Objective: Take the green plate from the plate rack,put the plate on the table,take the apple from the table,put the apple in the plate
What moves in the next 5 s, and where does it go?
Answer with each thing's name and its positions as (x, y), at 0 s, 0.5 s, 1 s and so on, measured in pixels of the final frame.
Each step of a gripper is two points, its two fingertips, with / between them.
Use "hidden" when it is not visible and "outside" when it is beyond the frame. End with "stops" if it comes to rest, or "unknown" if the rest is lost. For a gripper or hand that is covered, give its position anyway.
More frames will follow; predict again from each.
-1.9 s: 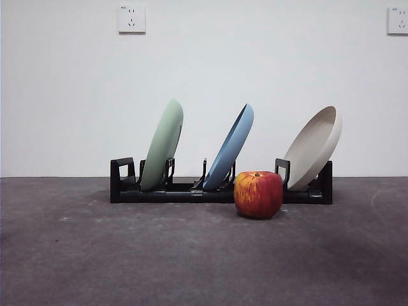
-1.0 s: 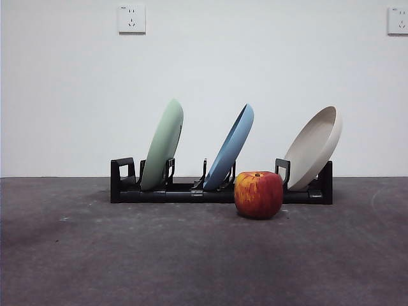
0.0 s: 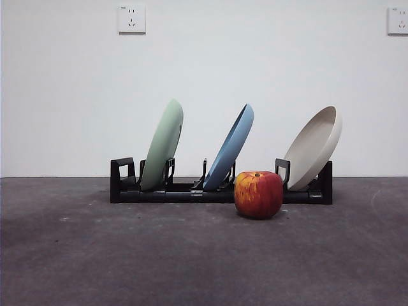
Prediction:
green plate: (162, 145) (162, 145) (162, 145) (162, 145) (162, 145) (162, 125) (146, 47) (151, 105) (168, 193) (176, 227) (177, 229)
left gripper: outside (22, 13)/(53, 1) (136, 66)/(172, 38) (153, 129)/(188, 116) (170, 129)/(186, 127) (164, 99)/(173, 101) (151, 4)/(158, 6) (170, 92)/(174, 98) (181, 187)/(183, 199) (191, 223)/(197, 245) (218, 142)/(226, 145)

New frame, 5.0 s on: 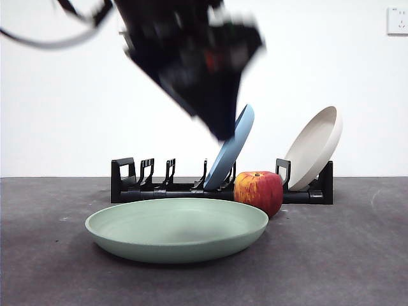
red apple: (258, 194) (258, 194) (258, 194) (260, 194) (254, 155) (200, 184) (190, 203) stops
right gripper: outside (283, 74)/(334, 101) (242, 165)/(293, 173) (235, 191)/(284, 192) (232, 152)/(278, 152) (173, 184)/(226, 178) (163, 206)/(218, 197) (162, 160)/(224, 163) (362, 48)/(392, 57) outside outside

